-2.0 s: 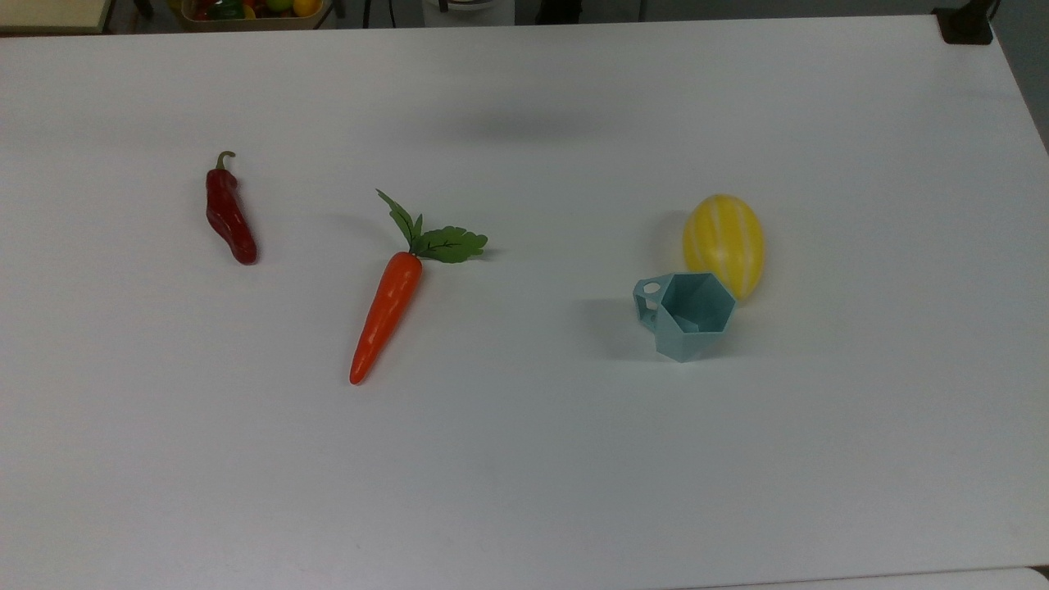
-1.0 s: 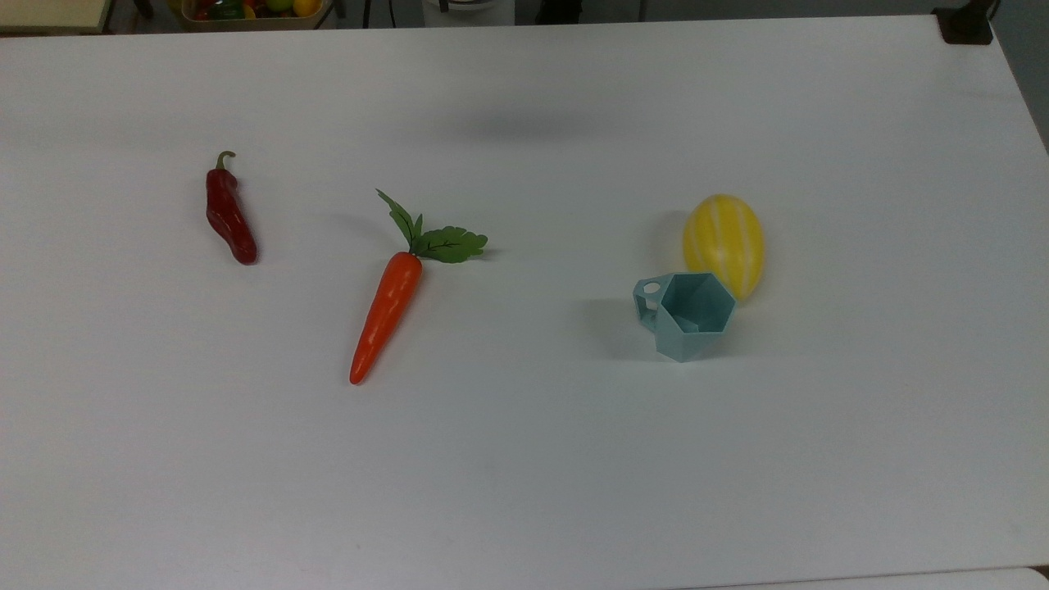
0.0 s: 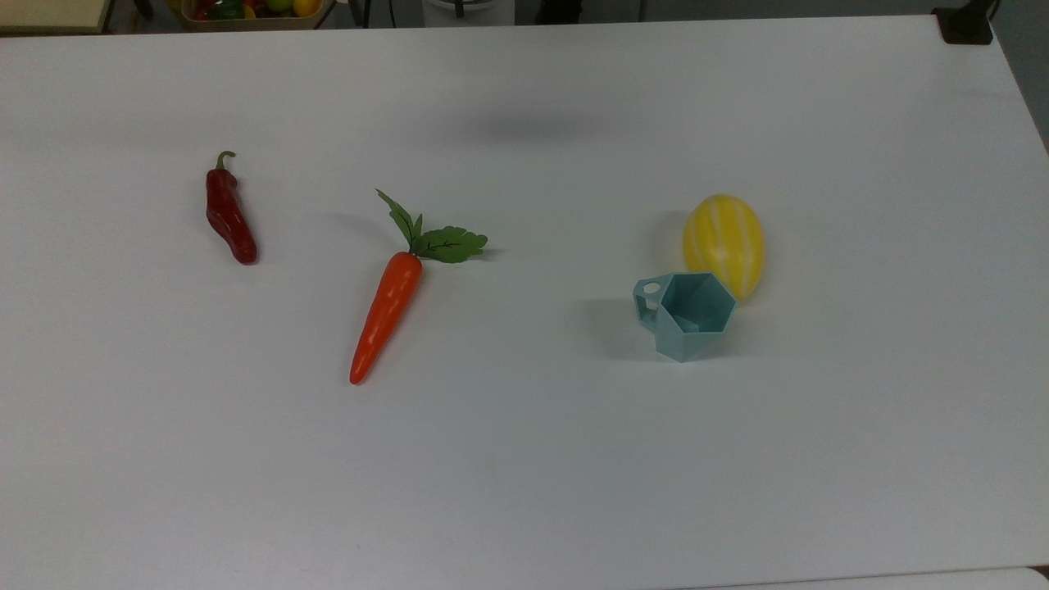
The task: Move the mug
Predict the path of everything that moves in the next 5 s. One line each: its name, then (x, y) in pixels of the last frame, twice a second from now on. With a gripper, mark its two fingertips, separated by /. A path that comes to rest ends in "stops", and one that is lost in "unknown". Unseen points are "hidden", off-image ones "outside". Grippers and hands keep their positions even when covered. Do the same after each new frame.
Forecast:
gripper: (365, 21)/(456, 15) (372, 24)/(462, 15) (410, 55)/(493, 31) (438, 130)/(511, 91) (508, 201)/(570, 159) (565, 248)/(617, 209) (590, 283)/(626, 254) (608, 300)/(637, 274) (634, 303)/(653, 285) stops

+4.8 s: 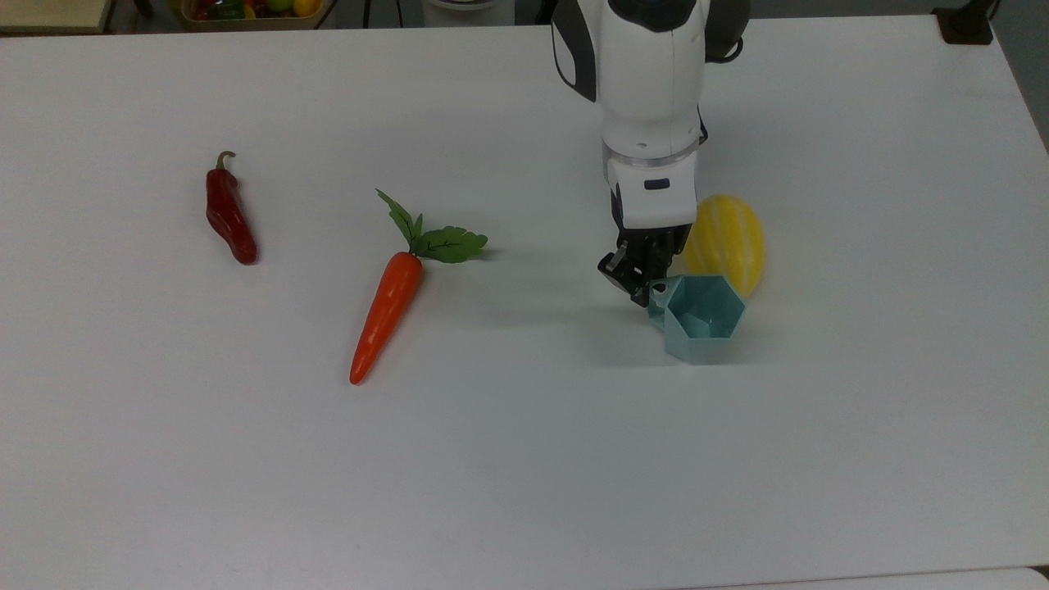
light blue hexagonal mug: (698, 318) (678, 262) (608, 150) (512, 51) (454, 53) (411, 91) (384, 143) (378, 167) stops
gripper: (642, 300)/(656, 288) (621, 246)/(639, 234) (553, 113)/(576, 105) (468, 12)/(493, 8) outside (383, 49)/(404, 52) (371, 105)/(391, 109) (367, 125)/(387, 129) (356, 120)/(396, 128) (337, 87)/(404, 107) (343, 33)/(419, 56)

